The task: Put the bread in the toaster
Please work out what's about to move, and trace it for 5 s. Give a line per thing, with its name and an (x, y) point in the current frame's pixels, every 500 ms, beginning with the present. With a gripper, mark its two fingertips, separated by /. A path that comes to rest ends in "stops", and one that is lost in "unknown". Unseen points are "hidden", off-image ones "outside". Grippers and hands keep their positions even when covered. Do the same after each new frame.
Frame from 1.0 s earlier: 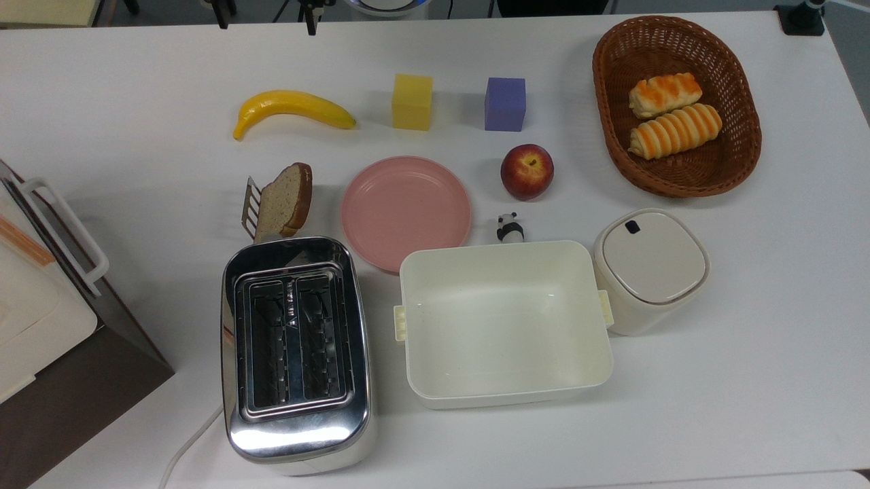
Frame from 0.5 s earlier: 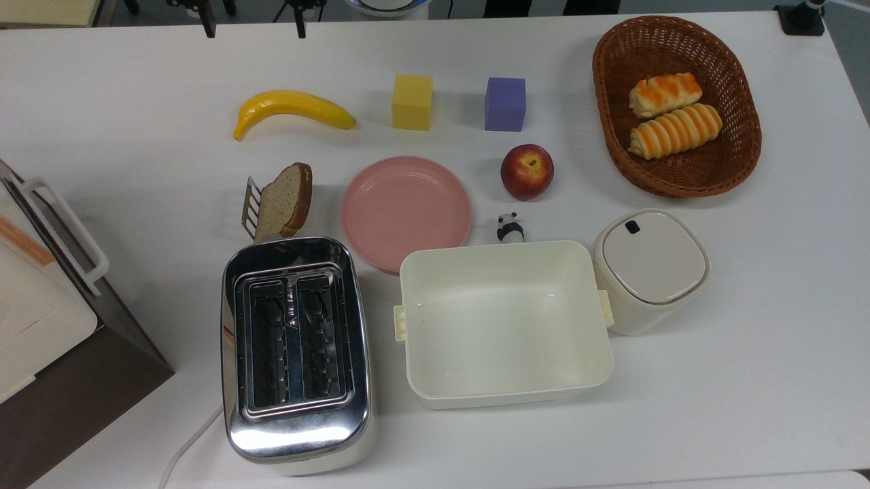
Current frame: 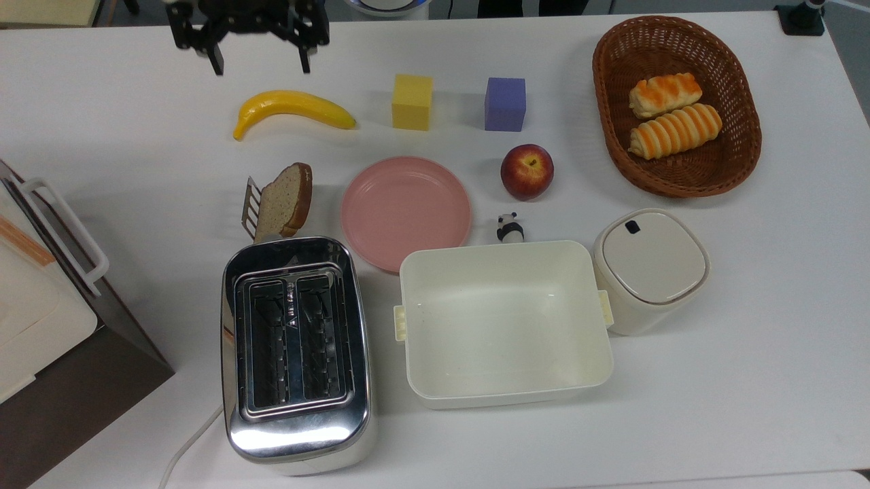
slice of brown bread: (283, 205) (283, 205) (283, 205) (283, 205) (283, 205) (283, 205) (282, 205) (273, 197) (250, 175) (243, 177) (243, 223)
gripper: (225, 69)/(304, 68) (231, 114)/(306, 112) (233, 159)/(302, 158) (239, 175)/(306, 177) (269, 181)/(334, 180) (280, 187)/(323, 186) (295, 194)/(303, 194) (273, 182)/(280, 182) (257, 127)/(265, 128) (246, 123)/(255, 125) (246, 180)/(256, 181)

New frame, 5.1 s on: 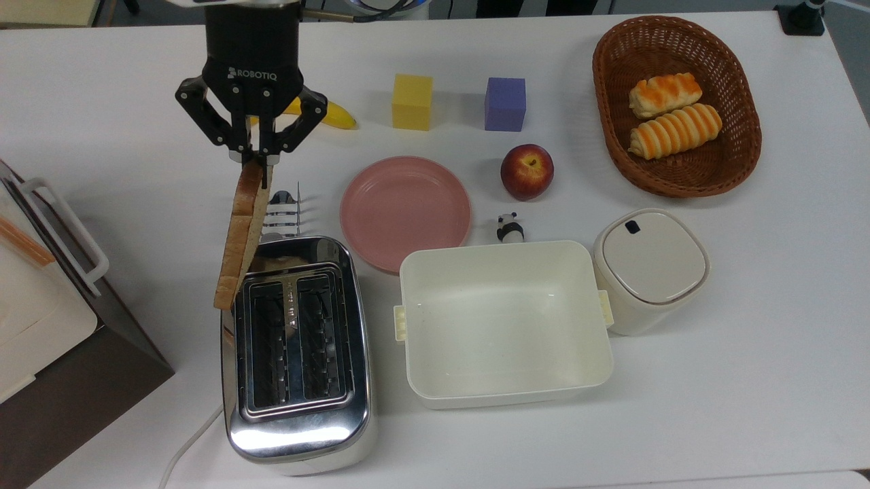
slice of brown bread: (243, 234) (258, 239) (284, 248) (300, 268) (307, 278) (309, 295) (320, 303) (326, 329) (326, 344) stops
gripper: (250, 182)/(260, 183) (265, 185)/(275, 185) (290, 195)/(301, 196) (305, 217)/(315, 217) (312, 223)/(322, 223) (312, 243)/(321, 243) (309, 246)/(324, 246) (278, 238)/(353, 239) (259, 210)/(346, 214) (237, 87)/(321, 100) (219, 41)/(302, 55)

